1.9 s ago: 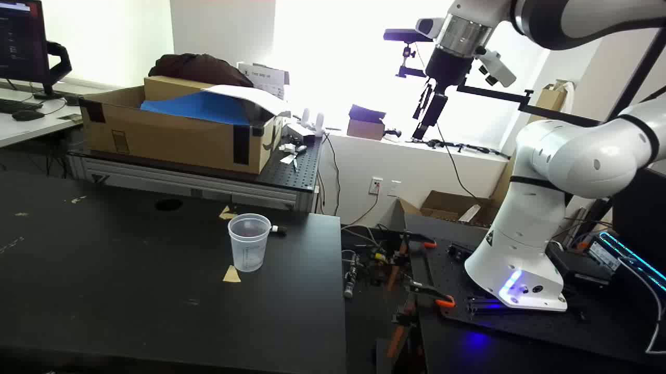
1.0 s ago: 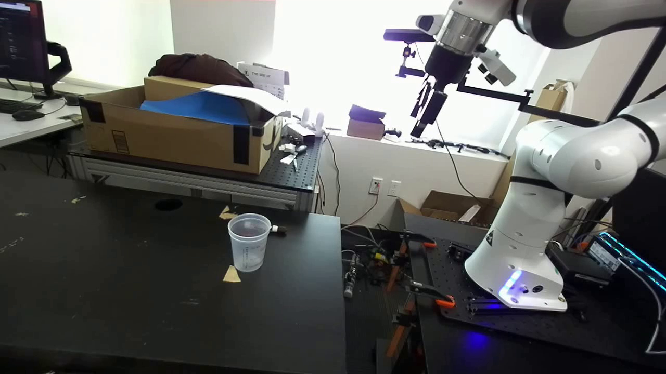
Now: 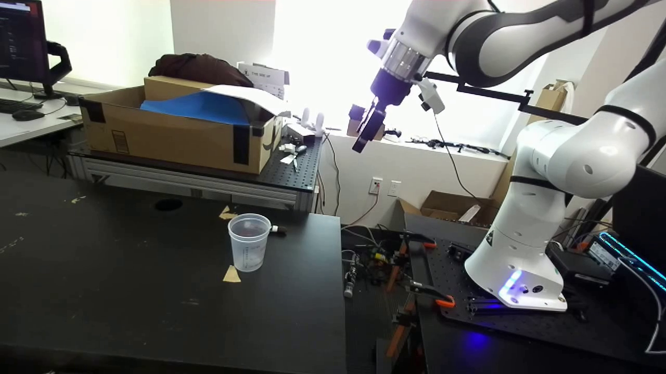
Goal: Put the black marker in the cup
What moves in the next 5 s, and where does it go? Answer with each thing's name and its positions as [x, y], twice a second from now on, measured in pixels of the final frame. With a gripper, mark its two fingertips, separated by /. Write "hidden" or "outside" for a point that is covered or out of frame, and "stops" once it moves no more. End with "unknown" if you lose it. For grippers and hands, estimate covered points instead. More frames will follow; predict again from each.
gripper: [359, 134]/[355, 150] [346, 158]/[343, 175] [337, 170]/[333, 187] [330, 167]/[325, 184] [323, 184]/[318, 201] [308, 197]/[303, 215] [296, 201]/[290, 219] [287, 205]/[280, 223] [281, 206]/[273, 224] [280, 210]/[271, 227] [283, 216]/[274, 233]

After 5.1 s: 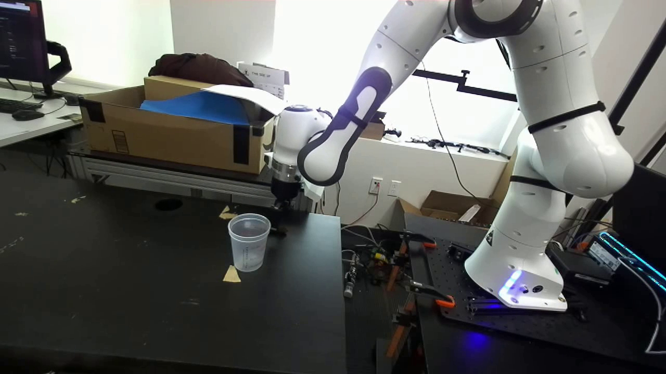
black marker: [265, 228] [265, 228] [265, 228] [264, 226] [262, 205] [269, 185] [283, 162] [297, 157] [310, 159] [322, 161] hidden
gripper: [283, 216]/[274, 234] [282, 219]/[277, 235] [282, 227]/[280, 233] [281, 226]/[280, 230] [277, 209]/[276, 213] [285, 190]/[283, 194] [298, 166]/[297, 171] [322, 155]/[322, 161] [336, 160]/[337, 167] [341, 154]/[343, 161] [332, 151]/[336, 158]

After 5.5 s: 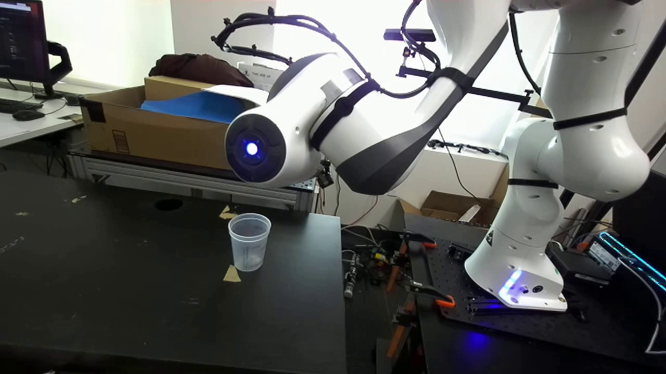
gripper: [319, 156]/[323, 163] [317, 157]/[321, 164] [307, 167]/[311, 174] [298, 183]/[303, 190] [294, 188]/[299, 195] [290, 185]/[295, 192] [280, 167]/[285, 173] [277, 167]/[282, 173] [275, 176]/[281, 181] [276, 190]/[285, 197] [263, 188]/[289, 206]

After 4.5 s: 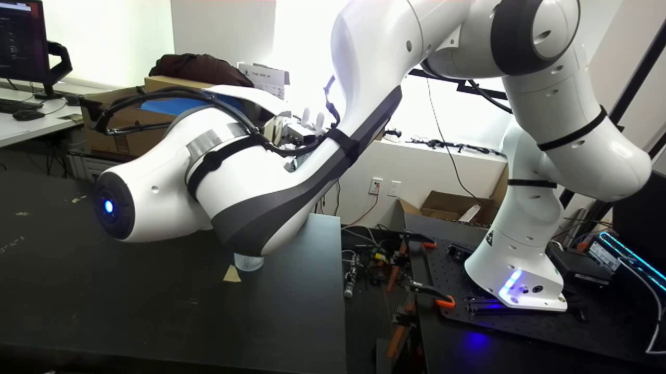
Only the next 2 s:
gripper: [275, 191]/[285, 198] [262, 187]/[289, 206] [262, 160]/[288, 188] [267, 132]/[283, 167] [272, 135]/[276, 169]

